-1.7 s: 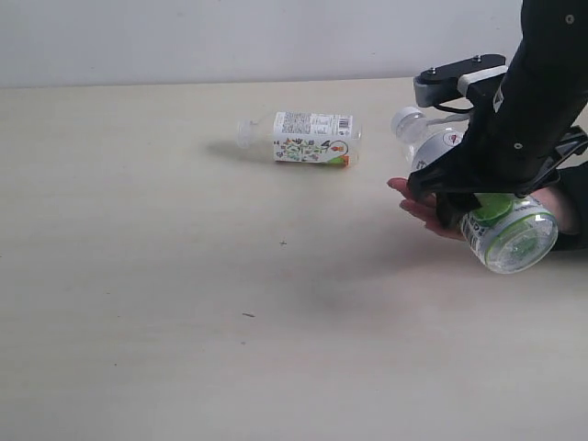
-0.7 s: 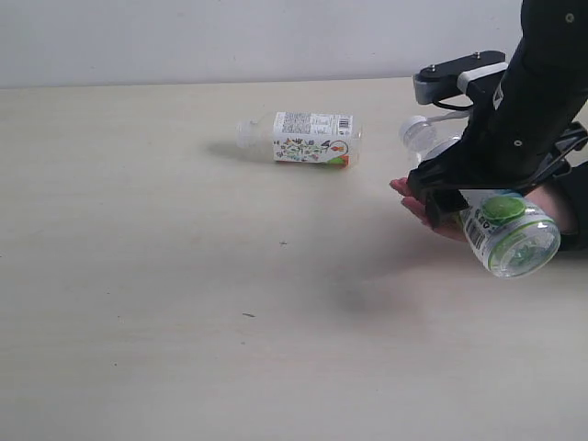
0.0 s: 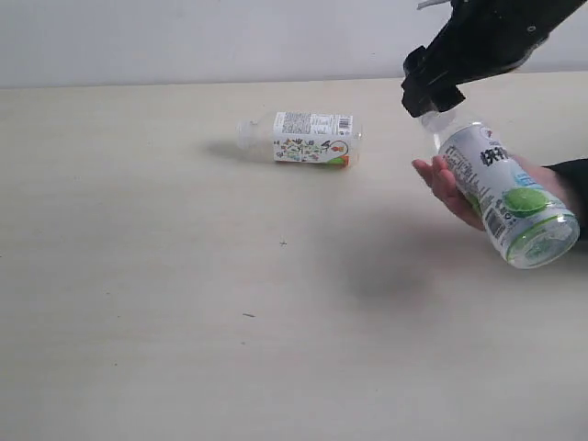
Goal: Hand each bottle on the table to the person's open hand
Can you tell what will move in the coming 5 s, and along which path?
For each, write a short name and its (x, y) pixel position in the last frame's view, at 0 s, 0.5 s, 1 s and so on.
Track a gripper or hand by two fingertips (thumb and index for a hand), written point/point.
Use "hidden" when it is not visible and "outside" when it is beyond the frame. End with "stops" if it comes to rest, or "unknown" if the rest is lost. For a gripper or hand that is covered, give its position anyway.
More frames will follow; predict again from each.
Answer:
clear bottle with white floral label: (301, 139) (301, 139) (301, 139) (301, 139) (301, 139) (301, 139) (301, 139) (302, 142) (325, 102) (362, 30) (424, 4)
person's hand: (464, 150)/(413, 163) outside outside (415, 153)/(375, 174) (422, 167)/(377, 190) (418, 173)/(372, 197) (415, 180)/(373, 202) (413, 180)/(372, 202) (410, 175)/(370, 196) (406, 168)/(367, 186) (404, 153)/(366, 169)
robot's right gripper: (409, 111)/(467, 69) (344, 111)/(367, 59) (319, 128)/(339, 85) (323, 37)/(324, 36) (301, 144)/(321, 91) (305, 164)/(323, 112) (306, 165)/(323, 113) (309, 158)/(320, 124) (305, 105)/(328, 74) (346, 38)/(388, 13) outside

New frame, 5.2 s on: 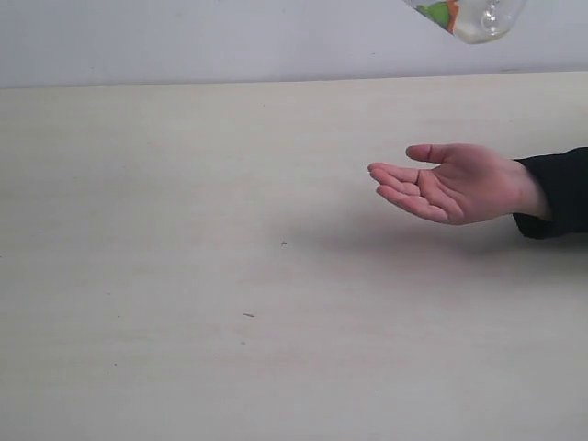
clear bottle with white floral label: (459, 7) (466, 80) (473, 153) (479, 191) (476, 199) (473, 202) hidden hidden hidden hidden hidden
person's hand: (406, 152)/(367, 167) (420, 162)/(377, 180) (434, 172)/(386, 193) (441, 176)/(392, 197) (444, 175)/(395, 194) (458, 172)/(399, 195) outside outside outside outside outside
robot's right gripper: outside (459, 62)/(532, 55) (443, 171)/(508, 167) (444, 202)/(508, 195) (434, 200)/(514, 189) (482, 83)/(565, 75) outside outside outside outside outside

